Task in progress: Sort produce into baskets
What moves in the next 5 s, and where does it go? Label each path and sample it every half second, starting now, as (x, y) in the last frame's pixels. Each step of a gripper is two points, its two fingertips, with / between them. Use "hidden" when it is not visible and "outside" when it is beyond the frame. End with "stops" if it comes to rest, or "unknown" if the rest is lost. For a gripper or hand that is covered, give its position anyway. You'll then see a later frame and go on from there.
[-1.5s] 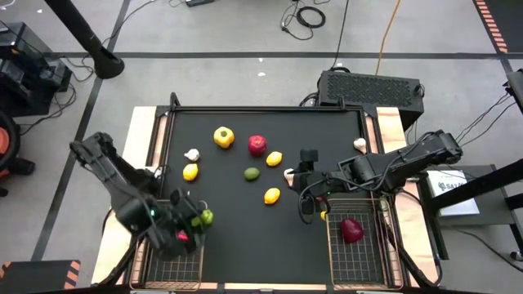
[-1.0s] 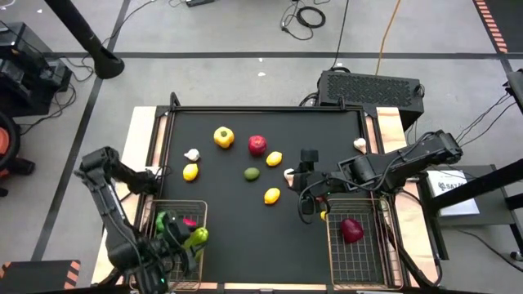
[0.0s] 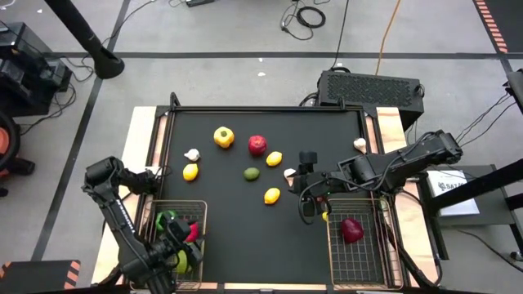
yellow bell pepper: (224, 137) (224, 137) (224, 137) (224, 137) (224, 137) (224, 137) (224, 137) (223, 139) (223, 148) (226, 163) (220, 199)
left gripper: (194, 220)/(203, 240) (196, 192)/(208, 216) (199, 164)/(212, 193) (197, 150)/(212, 181) (183, 140)/(196, 160) stops
right gripper: (288, 176)/(288, 190) (276, 151)/(278, 167) (264, 127)/(267, 145) (241, 114)/(239, 127) (221, 125)/(224, 143) (221, 127)/(225, 144) (222, 129)/(226, 146) (222, 130)/(226, 147) (222, 139)/(227, 155) (224, 154)/(231, 170) (217, 188)/(228, 206)

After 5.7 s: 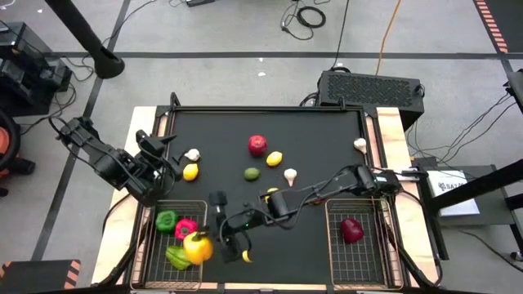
green chayote: (180, 256) (180, 256) (180, 257) (170, 262) (165, 265) stops
yellow bell pepper: (198, 247) (186, 249) (186, 245) (187, 259) (188, 266) stops
red bell pepper: (186, 229) (186, 229) (186, 229) (183, 236) stops
left gripper: (176, 136)/(186, 153) (175, 133)/(186, 148) (175, 133)/(186, 148) (175, 134)/(187, 148) (180, 141)/(191, 155) (189, 151)/(198, 165) (189, 150)/(199, 163) (188, 143)/(200, 157) stops
right gripper: (200, 232)/(207, 252) (190, 235)/(196, 256) (189, 235)/(195, 253) (195, 229)/(200, 246) (216, 222)/(220, 239) (246, 215)/(250, 232) (280, 186)/(281, 203) (284, 168)/(280, 187) (284, 165)/(279, 184) (284, 167)/(283, 183) (286, 168)/(286, 182)

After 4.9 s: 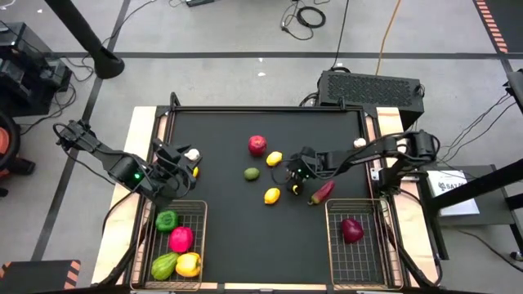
white garlic bulb: hidden hidden hidden (256, 181) (228, 192) (209, 204) (197, 217) (193, 220) stops
left gripper: (190, 145)/(202, 158) (190, 145)/(202, 158) (190, 145)/(202, 158) (190, 145)/(202, 158) (190, 143)/(201, 157) (190, 143)/(200, 157) (190, 143)/(200, 157) (201, 152)/(212, 167) (222, 166)/(232, 183) (247, 180)/(257, 197) (260, 184)/(268, 200)
right gripper: (286, 167)/(285, 182) (288, 169)/(287, 181) (284, 167)/(284, 180) (255, 174)/(252, 189) (228, 185)/(223, 200) (210, 196)/(206, 213) (197, 207)/(197, 227) (237, 197)/(237, 216) (279, 183)/(279, 202) (295, 173)/(295, 195) (298, 169)/(298, 191)

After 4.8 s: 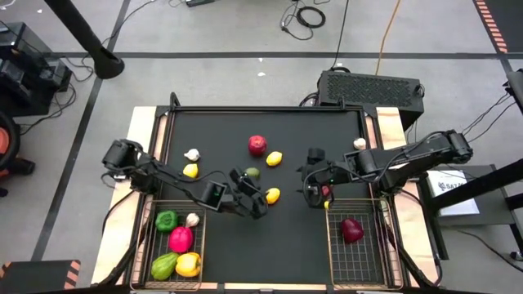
yellow lemon: (272, 196) (274, 193) (276, 189) (277, 188) (277, 188) (277, 187) (277, 187) (277, 187) (289, 190) (310, 198) (331, 208)
left gripper: (259, 185)/(266, 200) (262, 184)/(269, 200) (266, 184)/(273, 199) (267, 184)/(274, 200) (263, 184)/(270, 200) (254, 184)/(260, 200) (250, 185)/(256, 200) (250, 185)/(256, 200) (249, 185)/(254, 202) (248, 181)/(253, 199) (248, 173)/(253, 192)
right gripper: (297, 170)/(297, 191) (299, 169)/(299, 190) (301, 167)/(301, 188) (297, 173)/(296, 193) (287, 179)/(286, 198) (278, 177)/(276, 197) (275, 178)/(273, 196) (276, 178)/(274, 195) (289, 180)/(287, 198) (309, 188)/(308, 207) (329, 198)/(330, 217)

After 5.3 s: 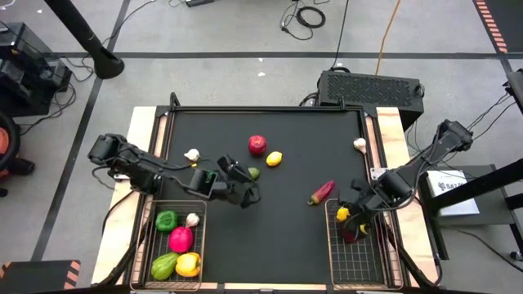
yellow lemon: (343, 214) (339, 236) (344, 252) stops
green avocado: (252, 174) (252, 174) (252, 174) hidden hidden hidden (263, 191) (265, 209) (266, 227) (266, 228) (262, 232)
left gripper: (248, 168)/(253, 188) (252, 165)/(252, 183) (255, 164)/(254, 181) (255, 164)/(254, 180) (254, 166)/(253, 180) (258, 173)/(257, 186) (265, 184)/(263, 199) (266, 201)/(265, 217) (266, 218)/(266, 236) (266, 219)/(266, 237) (263, 223)/(262, 240)
right gripper: (341, 203)/(343, 223) (338, 202)/(345, 225) (338, 202)/(345, 226) (336, 203)/(343, 226) (334, 202)/(340, 224) (325, 197)/(328, 219) (311, 192)/(312, 214) (296, 203)/(300, 225) (282, 214)/(288, 237) (266, 216)/(270, 234) (261, 222)/(261, 238)

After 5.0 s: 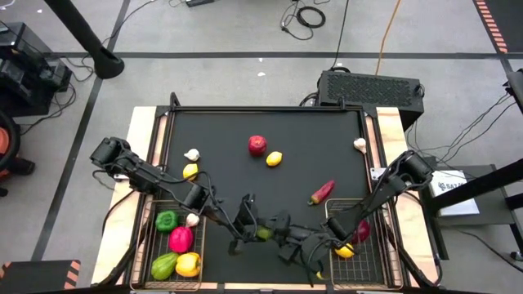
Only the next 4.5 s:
green avocado: (262, 232) (262, 231) (262, 229) (261, 230) (261, 230) (262, 230) (271, 232) (312, 243) (328, 229) (326, 193)
left gripper: (263, 223)/(262, 240) (263, 222)/(262, 239) (262, 220)/(261, 238) (262, 221)/(261, 239) (262, 221)/(261, 239) (268, 215)/(264, 239) (257, 190)/(258, 214) (248, 190)/(251, 213) (247, 186)/(251, 209) (248, 180)/(254, 203)
right gripper: (261, 222)/(261, 238) (261, 221)/(261, 238) (261, 220)/(261, 238) (259, 226)/(261, 238) (259, 226)/(261, 238) (260, 226)/(261, 237) (270, 227)/(272, 239) (314, 237)/(311, 252) (331, 220)/(327, 237) (329, 185)/(327, 202)

